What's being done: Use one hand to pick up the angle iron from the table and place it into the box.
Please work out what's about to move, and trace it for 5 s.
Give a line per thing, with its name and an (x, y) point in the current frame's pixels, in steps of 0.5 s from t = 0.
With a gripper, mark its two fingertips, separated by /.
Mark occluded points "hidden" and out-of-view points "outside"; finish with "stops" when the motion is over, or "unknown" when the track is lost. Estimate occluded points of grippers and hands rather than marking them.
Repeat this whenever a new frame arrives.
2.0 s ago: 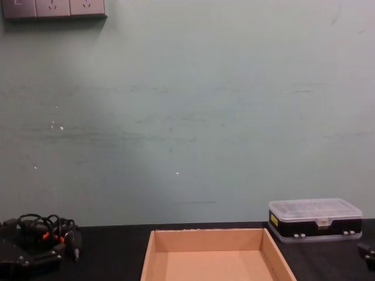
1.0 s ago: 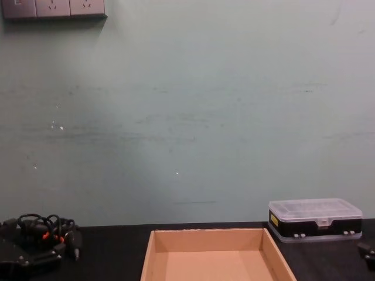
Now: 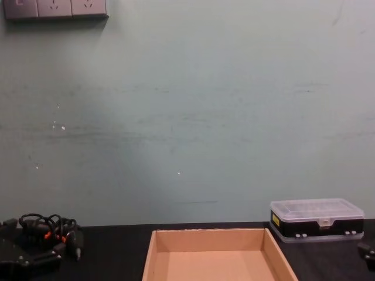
robot's right gripper: (363, 250)/outside (364, 244)/outside (364, 245)/outside outside outside outside outside outside outside outside (342, 272)/(346, 269)

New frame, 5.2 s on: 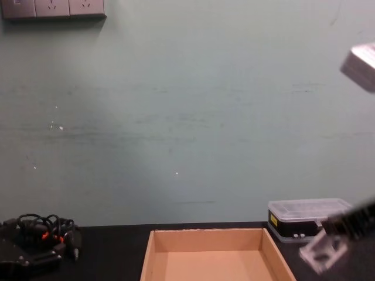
silver angle bracket: (324, 251) (270, 219) (240, 241) (239, 252) (239, 261) stops
robot's right gripper: (326, 222)/(329, 220) (267, 199)/(271, 197) (239, 222)/(242, 219) (239, 237)/(242, 235) (233, 240)/(245, 231) (225, 245)/(252, 226) (225, 248)/(256, 218) outside/(269, 243) outside/(295, 276) outside outside

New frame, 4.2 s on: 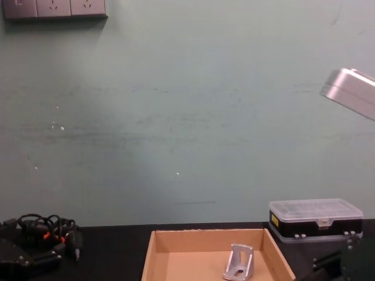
robot's right gripper: outside outside outside outside outside outside outside outside outside outside (226, 258)/(226, 255)

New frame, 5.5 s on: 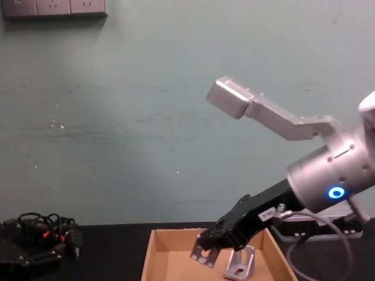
silver angle bracket: (206, 251) (196, 252) (193, 259) (183, 274) stops
robot's right gripper: (202, 243)/(204, 240) (192, 246)/(194, 243) (189, 253)/(191, 250) (185, 256)/(193, 246) (179, 265)/(197, 239) (181, 254)/(204, 220) (190, 279)/(208, 234) outside outside outside outside

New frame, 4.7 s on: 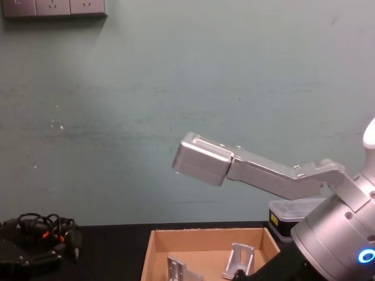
silver angle bracket: hidden hidden hidden hidden hidden hidden (195, 246) (209, 251) (216, 259) (217, 269) (211, 280)
robot's right gripper: outside outside outside outside outside outside (186, 244)/(187, 241) (203, 238)/(205, 236) (212, 255)/(214, 252) (209, 256)/(213, 250) (202, 264)/(216, 245)

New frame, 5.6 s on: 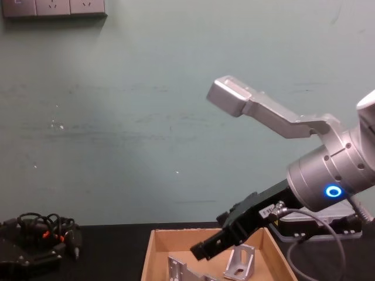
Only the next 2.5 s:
robot's right gripper: (196, 254)/(220, 223) (221, 205)/(253, 175) (242, 205)/(276, 175) stops

